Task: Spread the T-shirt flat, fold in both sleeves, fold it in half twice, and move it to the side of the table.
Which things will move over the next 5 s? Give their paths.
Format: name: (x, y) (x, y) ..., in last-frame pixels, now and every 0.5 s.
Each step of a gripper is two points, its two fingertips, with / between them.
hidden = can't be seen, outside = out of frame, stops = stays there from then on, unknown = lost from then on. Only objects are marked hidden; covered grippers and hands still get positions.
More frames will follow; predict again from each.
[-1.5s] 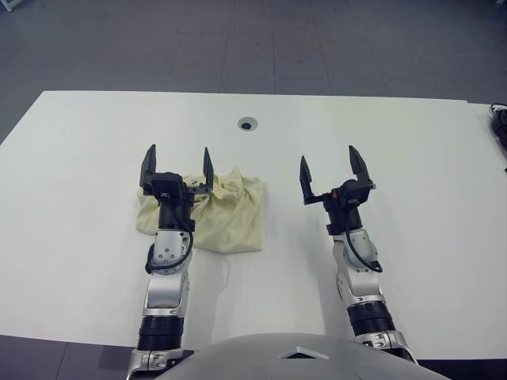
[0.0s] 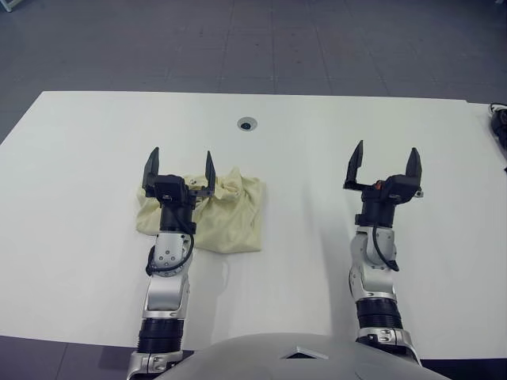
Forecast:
pale yellow T-shirt: (203, 212) (203, 212) (203, 212) (203, 212) (203, 212) (205, 207) (215, 182) (225, 178) (232, 207) (234, 218) (233, 217)
left gripper: (158, 147)/(208, 150) (135, 147)/(188, 145) (112, 146)/(167, 139) (98, 145)/(154, 134) (116, 140)/(169, 133) (108, 131)/(160, 124) (40, 91)/(88, 78) (42, 81)/(83, 78) (147, 115)/(181, 147) (219, 168)/(229, 211) (242, 199)/(237, 235)
right gripper: (362, 140)/(414, 147) (315, 166)/(357, 156) (268, 193)/(301, 165) (229, 214)/(250, 175) (229, 211)/(232, 186) (234, 184)/(233, 171) (239, 116)/(236, 102) (251, 126)/(247, 114) (273, 254)/(270, 247) (286, 300)/(283, 295) (289, 296)/(285, 290)

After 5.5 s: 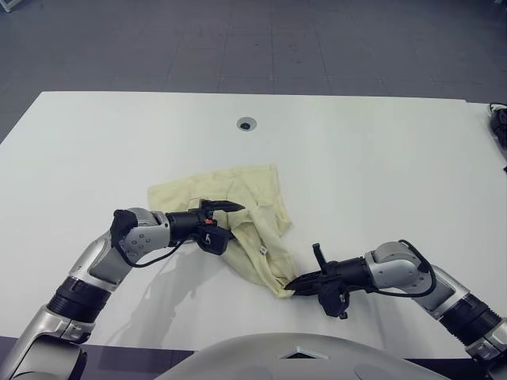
pale yellow T-shirt: (233, 217) (233, 217) (229, 211) (231, 219) (234, 227) (235, 230) (235, 230) (245, 187) (260, 116) (276, 44) (281, 65)
left gripper: (246, 207)/(240, 235) (242, 223)/(239, 230) (234, 199)/(230, 207) (228, 236)/(223, 246) (222, 273)/(217, 285) (218, 288)/(213, 301) (221, 289)/(216, 301) outside outside outside outside
right gripper: (288, 294)/(284, 288) (288, 293)/(285, 287) (289, 276)/(285, 270) (287, 286)/(286, 262) (285, 295)/(286, 253) (283, 308)/(287, 263) (283, 290)/(286, 267) outside outside outside outside

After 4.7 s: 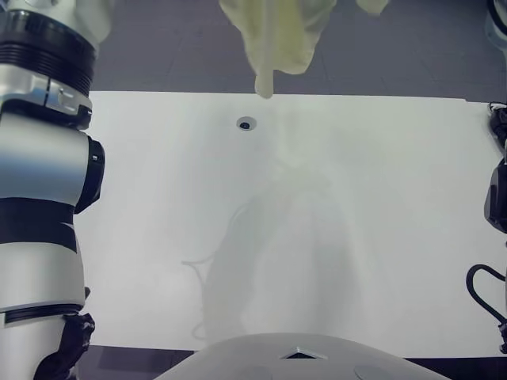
pale yellow T-shirt: (282, 16) (280, 97) (278, 179) (276, 260) (276, 260) (276, 260) (276, 255) (274, 245) (270, 243) (269, 241) (279, 239)
left gripper: outside outside outside (225, 323)/(214, 348) (223, 184)/(227, 227) (238, 161)/(241, 202) (229, 148)/(234, 187) (196, 139)/(210, 177) (181, 115)/(208, 154) (166, 100)/(204, 139) (150, 122)/(196, 158)
right gripper: outside outside outside (339, 302)/(332, 264) (318, 190)/(331, 149) (315, 179)/(322, 140) (326, 171)/(328, 134) (340, 176)/(345, 138) (332, 194)/(341, 151) (329, 213)/(340, 167) (344, 235)/(347, 193)

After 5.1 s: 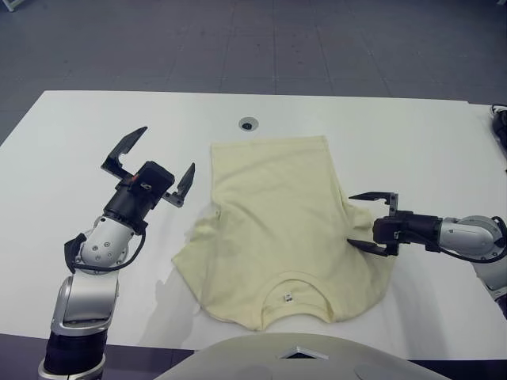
left gripper: (147, 127)/(194, 162) (128, 193)/(182, 201) (153, 242)/(189, 233) (176, 255)/(188, 247) (174, 249)/(179, 246) (168, 242)/(172, 240) (207, 239)/(210, 238) (242, 253)/(245, 254) (251, 256)/(253, 258) (216, 233)/(233, 236) (157, 195)/(197, 199)
right gripper: (347, 240)/(349, 198) (346, 169)/(382, 126) (344, 141)/(393, 98) (344, 142)/(393, 99) (345, 142)/(393, 99) (343, 142)/(392, 100) (341, 142)/(389, 100) (340, 146)/(388, 106) (341, 154)/(387, 117) (353, 184)/(389, 153) (372, 228)/(393, 205)

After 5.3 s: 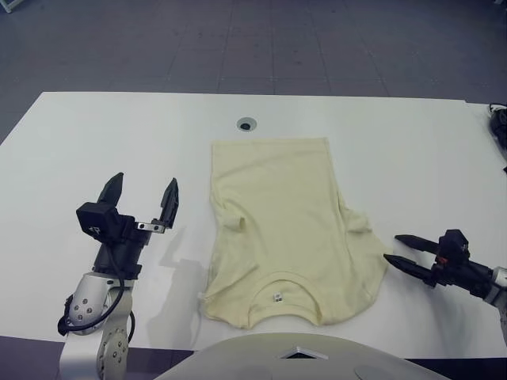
pale yellow T-shirt: (288, 238) (288, 238) (288, 238) (280, 236) (278, 236) (278, 236) (278, 236) (278, 237) (278, 240) (274, 234) (270, 226)
left gripper: (122, 173)/(175, 177) (131, 176)/(184, 182) (136, 180)/(187, 186) (146, 182)/(195, 191) (142, 186)/(192, 205) (168, 220)/(188, 250) (199, 258)/(197, 285) (218, 284)/(212, 300) (215, 287)/(210, 297) (206, 256)/(203, 264) (196, 216)/(194, 224)
right gripper: (383, 254)/(394, 237) (386, 253)/(391, 244) (387, 249)/(391, 245) (338, 252)/(342, 247) (341, 241)/(343, 229) (355, 250)/(361, 220) (353, 272)/(356, 240) (345, 290)/(341, 267) (343, 294)/(339, 286) (344, 269)/(341, 262) (345, 237)/(343, 227)

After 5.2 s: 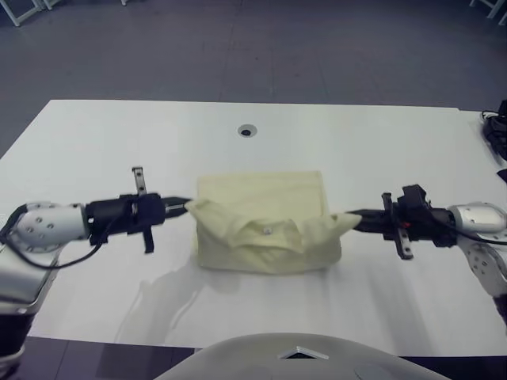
pale yellow T-shirt: (268, 223) (265, 210) (263, 199) (271, 193) (298, 219) (277, 253) (256, 254) (252, 245) (249, 236) stops
left gripper: (193, 200)/(190, 208) (196, 168)/(199, 174) (195, 140)/(206, 146) (162, 117)/(197, 129) (147, 92)/(195, 111) (177, 112)/(222, 135) (191, 151)/(224, 178) (191, 198)/(208, 229) (191, 245)/(192, 281) (206, 259)/(204, 290) (215, 268)/(211, 296)
right gripper: (345, 224)/(344, 213) (340, 178)/(343, 169) (325, 150)/(333, 138) (291, 177)/(295, 148) (319, 216)/(309, 178) (289, 263)/(279, 219) (277, 274)/(271, 229) (303, 275)/(296, 231) (328, 275)/(321, 234) (309, 279)/(303, 246) (298, 281)/(293, 254)

